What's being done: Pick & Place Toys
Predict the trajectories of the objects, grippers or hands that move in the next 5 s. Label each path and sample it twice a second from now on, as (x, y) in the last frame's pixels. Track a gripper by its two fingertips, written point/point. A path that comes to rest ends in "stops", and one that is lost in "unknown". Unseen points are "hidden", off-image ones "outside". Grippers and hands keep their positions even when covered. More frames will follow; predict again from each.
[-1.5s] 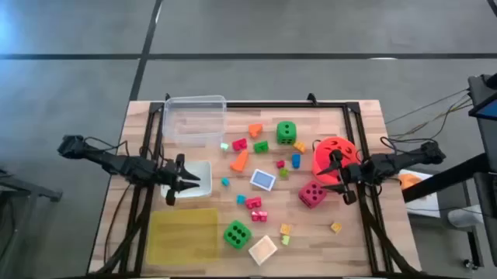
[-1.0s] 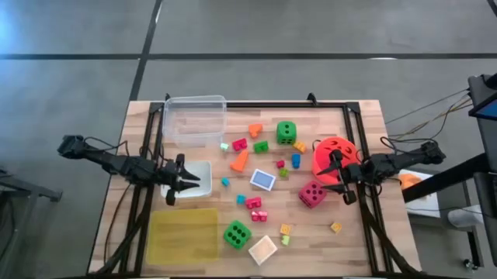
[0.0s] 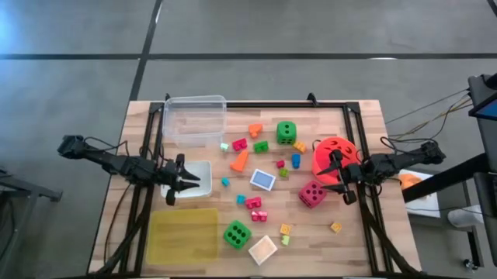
robot's left gripper: (201, 181)/(199, 186) (201, 181)/(199, 186) (201, 181)/(199, 186) (200, 169)/(199, 174) (197, 152)/(198, 156) (196, 145)/(197, 148) stops
robot's right gripper: (319, 187)/(316, 176) (322, 184)/(319, 172) (319, 161)/(318, 152) (309, 159)/(310, 149) (293, 149)/(295, 139) (275, 145)/(277, 136) (280, 147)/(282, 137) (282, 148)/(283, 138) (283, 142)/(284, 132) (281, 141)/(282, 130) (286, 142)/(288, 130)

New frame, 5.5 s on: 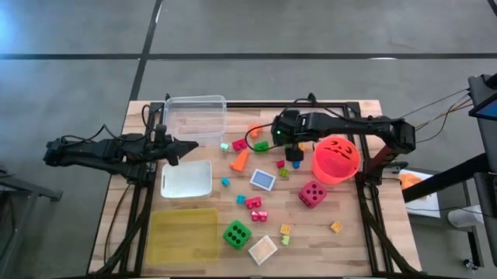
green foam die: hidden hidden hidden hidden hidden (287, 132) (287, 132) (287, 135) (284, 136) (271, 140) (252, 148)
robot's left gripper: (198, 143)/(199, 145) (198, 143)/(199, 145) (198, 143)/(199, 145) (198, 143)/(199, 145) (198, 144)/(199, 145) (198, 144)/(199, 145) (198, 145)/(199, 145) (198, 145)/(199, 145) (200, 144)/(200, 144) (209, 154)/(211, 150) (222, 161)/(224, 155)
robot's right gripper: (286, 147)/(285, 128) (285, 145)/(283, 127) (287, 145)/(285, 127) (284, 142)/(283, 125) (287, 144)/(286, 127) (286, 140)/(285, 127) (287, 138)/(287, 132) (288, 138)/(289, 133) (287, 138)/(288, 134) (278, 140)/(279, 135) (256, 150)/(256, 145)

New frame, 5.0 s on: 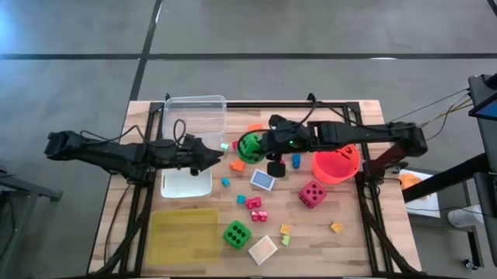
green foam die: (252, 148) (239, 152) (237, 146) (236, 141) (235, 138) (227, 138) (213, 141) (201, 137) (191, 125) (185, 117) (184, 117)
robot's left gripper: (222, 161)/(224, 155) (229, 158)/(230, 152) (230, 152)/(230, 147) (229, 144)/(228, 142) (228, 143)/(228, 142) (222, 140)/(221, 139) (207, 146)/(208, 145) (188, 136)/(189, 137) (180, 124)/(182, 124) (177, 114)/(179, 115) (180, 115)/(182, 116)
robot's right gripper: (256, 150)/(256, 145) (245, 154)/(245, 149) (240, 152)/(240, 147) (237, 153)/(238, 145) (237, 158)/(239, 137) (243, 146)/(249, 123) (251, 146)/(257, 123) (253, 143)/(260, 122) (253, 144)/(261, 122) (260, 142)/(269, 122) (266, 142)/(275, 122)

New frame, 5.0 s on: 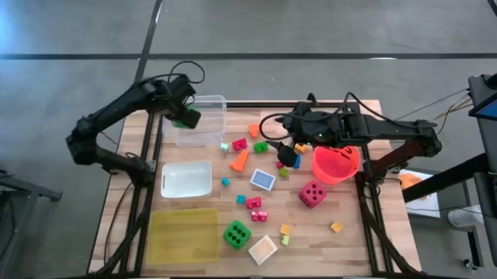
green foam die: (184, 117) (187, 120) (192, 122) (198, 123) (198, 125) (198, 128) (199, 129) (200, 128) (201, 128) stops
robot's left gripper: (180, 115)/(182, 116) (185, 118)/(187, 119) (188, 121)/(190, 122) (196, 120)/(198, 121) (199, 126)/(200, 127) (196, 129)/(197, 130) (199, 130)/(199, 130) (199, 129)/(201, 130) (199, 129)/(207, 130) (201, 128)/(212, 129) (202, 127)/(213, 128)

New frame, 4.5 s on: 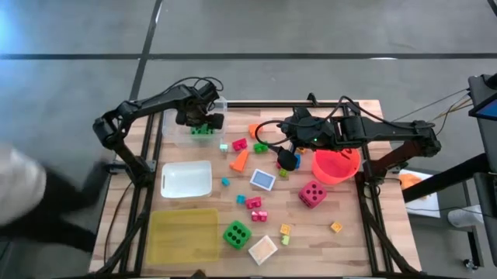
robot's left gripper: (201, 128)/(212, 129) (202, 127)/(213, 128) (201, 124)/(210, 127) (201, 146)/(208, 153) (199, 155)/(204, 163) stops
robot's right gripper: (269, 147)/(277, 128) (269, 147)/(277, 128) (274, 149)/(279, 130) (274, 169)/(270, 150) (279, 170)/(275, 155) (281, 167)/(279, 158) (282, 169)/(279, 160) (282, 168)/(280, 160) (282, 171)/(280, 161) (290, 172)/(284, 156) (289, 173)/(284, 161)

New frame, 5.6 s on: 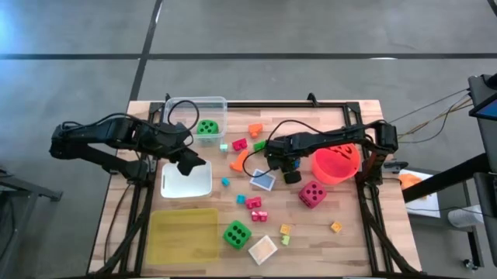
small magenta block: hidden hidden hidden (250, 139) hidden hidden hidden (214, 174) hidden hidden hidden
robot's left gripper: (199, 155)/(205, 162) (216, 148)/(223, 150) (235, 144)/(242, 144) (241, 141)/(249, 140) (243, 143)/(250, 143) (248, 146)/(250, 146) (243, 146)/(245, 146) (220, 160)/(222, 162) (196, 190)/(198, 194) (177, 187)/(180, 190) (172, 176)/(176, 178)
robot's right gripper: (282, 167)/(280, 162) (261, 147)/(262, 141) (250, 144)/(251, 137) (246, 148)/(248, 141) (244, 149)/(245, 142) (243, 150)/(245, 138) (243, 156)/(247, 137) (250, 166)/(252, 148) stops

